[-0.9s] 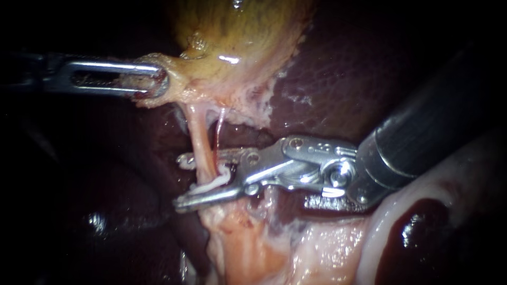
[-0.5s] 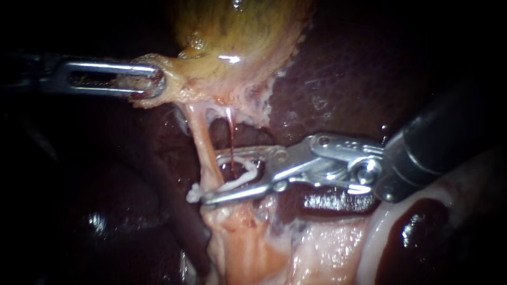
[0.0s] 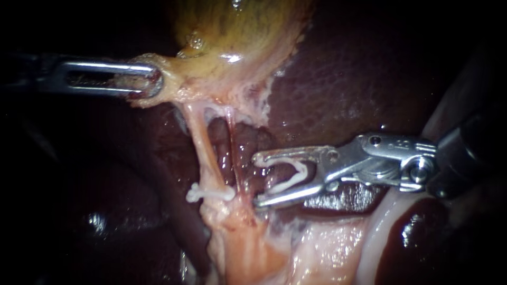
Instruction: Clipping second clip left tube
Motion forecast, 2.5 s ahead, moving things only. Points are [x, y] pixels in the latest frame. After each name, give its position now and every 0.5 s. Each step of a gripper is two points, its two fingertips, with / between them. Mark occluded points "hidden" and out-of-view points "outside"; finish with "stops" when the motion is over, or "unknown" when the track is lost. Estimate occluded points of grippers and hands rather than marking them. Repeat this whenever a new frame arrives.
white surgical clip: [284, 174] [271, 178] [248, 176] [227, 173] [200, 184] [210, 203]
right gripper: [254, 159]/[256, 203] [241, 163]/[240, 210] [219, 161]/[218, 206] [200, 158]/[198, 202] [171, 169]/[170, 217] [175, 188]/[177, 236]

